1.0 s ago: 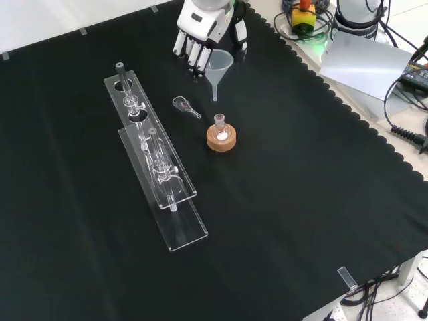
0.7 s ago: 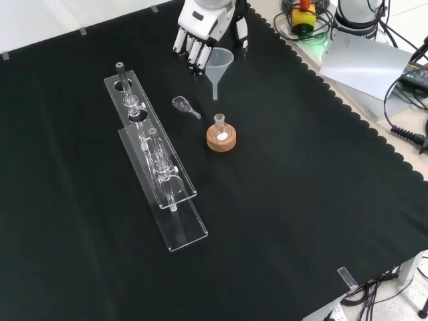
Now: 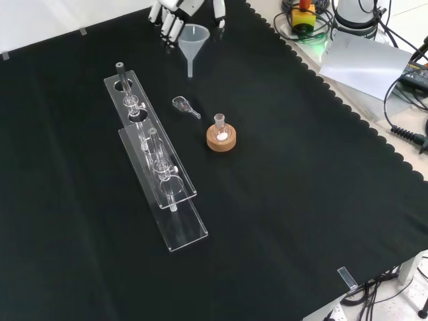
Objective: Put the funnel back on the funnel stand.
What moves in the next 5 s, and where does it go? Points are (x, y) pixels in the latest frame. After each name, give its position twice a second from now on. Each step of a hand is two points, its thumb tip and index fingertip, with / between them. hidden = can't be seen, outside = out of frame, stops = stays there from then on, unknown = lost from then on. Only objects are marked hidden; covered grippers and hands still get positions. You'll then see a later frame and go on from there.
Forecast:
translucent plastic funnel: (192, 43) (165, 37) (135, 35) (124, 38) (117, 42) (116, 47) (117, 52) (118, 58) (117, 62) (117, 67) (118, 76)
white five-fingered robot hand: (220, 36)/(169, 53) (195, 33)/(139, 44) (167, 35)/(108, 43) (155, 38)/(97, 46) (148, 41)/(91, 50) (147, 46)/(90, 56) (147, 51)/(91, 62) (147, 56)/(92, 68) (146, 61)/(91, 72) (146, 66)/(90, 76) (150, 73)/(87, 84)

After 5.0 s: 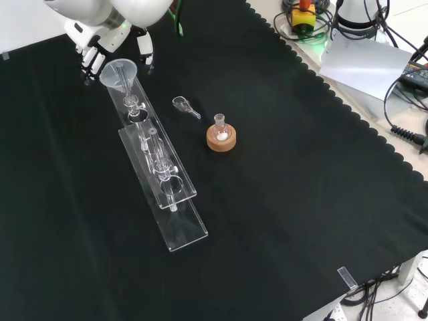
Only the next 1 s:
white five-fingered robot hand: (150, 73)/(87, 84) (156, 66)/(89, 74) (177, 40)/(110, 44)

